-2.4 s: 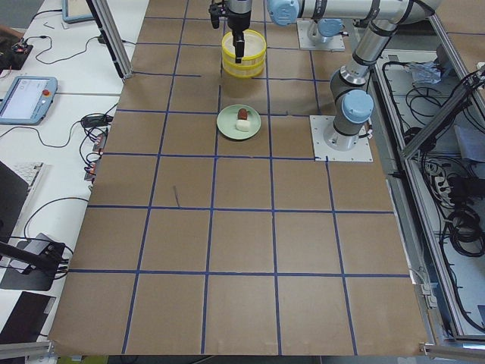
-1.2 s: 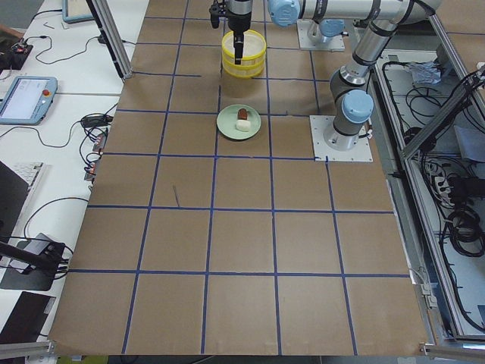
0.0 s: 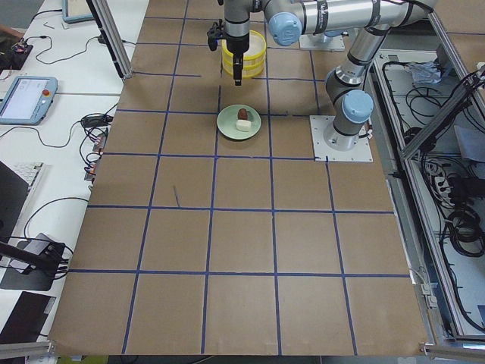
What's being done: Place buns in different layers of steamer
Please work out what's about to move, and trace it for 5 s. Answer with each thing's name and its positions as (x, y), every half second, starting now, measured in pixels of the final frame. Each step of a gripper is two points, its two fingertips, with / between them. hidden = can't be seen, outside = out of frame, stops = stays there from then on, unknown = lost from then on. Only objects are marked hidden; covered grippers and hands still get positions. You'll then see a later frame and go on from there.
yellow steamer layer: (244, 48) (244, 48) (244, 48) (242, 46) (238, 30) (234, 14) hidden hidden hidden hidden hidden
robot's left gripper: (238, 85)/(239, 69) (242, 102)/(243, 87) (242, 118)/(242, 102) (247, 120)/(247, 104) (246, 122)/(246, 106) (244, 129)/(244, 114) (245, 130)/(245, 116) (245, 129)/(246, 117) (247, 128)/(247, 120) (245, 122)/(245, 122) (241, 113)/(241, 113)
robot's right gripper: (241, 32)/(241, 23) (243, 35)/(243, 29) (242, 35)/(242, 32) (242, 34)/(242, 33) (239, 26)/(239, 25) (237, 2)/(237, 1) outside outside stops

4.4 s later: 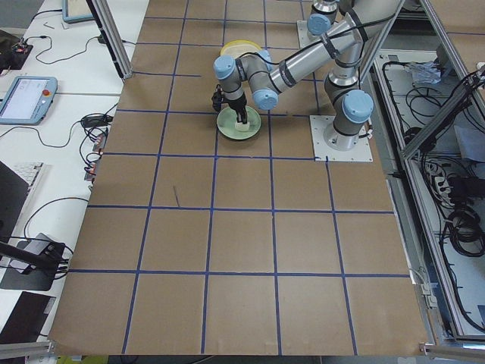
white bun: (242, 126) (242, 126) (242, 126) (242, 126) (242, 125) (242, 124) (242, 124) (237, 114) (229, 92) (218, 53) (225, 49)
robot's left gripper: (246, 123)/(246, 122) (241, 114)/(241, 113) (244, 119)/(244, 110) (245, 125)/(246, 112) (246, 128)/(247, 115) (245, 131)/(246, 118) (245, 128)/(245, 123) (241, 122)/(241, 121) (231, 93)/(232, 91) (221, 51)/(220, 50) (227, 49)/(226, 48)

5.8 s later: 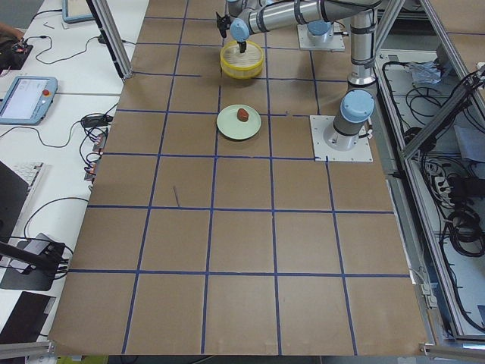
yellow steamer layer: hidden hidden hidden hidden (231, 20) (235, 31) (238, 39) (240, 43) (240, 45) stops
robot's left gripper: (243, 52)/(240, 44) (245, 51)/(240, 37) (233, 57)/(232, 43) (224, 79)/(225, 64) (236, 100)/(237, 86) (243, 111)/(244, 96) (241, 113)/(242, 98) (237, 117)/(238, 103) (242, 118)/(243, 104) (243, 118)/(243, 105) (244, 113)/(244, 110)
robot's right gripper: outside outside outside outside (233, 8)/(233, 7) (234, 18)/(235, 17) (238, 28)/(238, 27) (240, 31)/(240, 30) stops

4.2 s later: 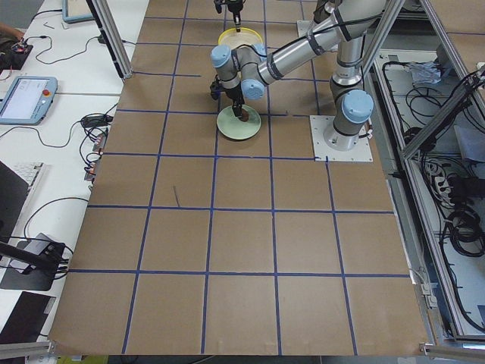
brown bun: (242, 115) (242, 113) (239, 105) (233, 92) (227, 79) (228, 60) (230, 42) (232, 47) stops
robot's left gripper: (242, 118)/(243, 104) (243, 116)/(244, 107) (243, 112)/(243, 110) (235, 102)/(235, 101) (228, 76)/(228, 75) (228, 49)/(228, 49) (230, 39)/(230, 38) (236, 42)/(231, 31) (224, 50)/(223, 32) (221, 67)/(223, 49) (238, 63)/(238, 45)
robot's right gripper: (239, 33)/(239, 31) (240, 33)/(240, 32) (240, 33)/(240, 32) (241, 34)/(241, 32) (237, 25)/(236, 14) outside outside outside outside stops

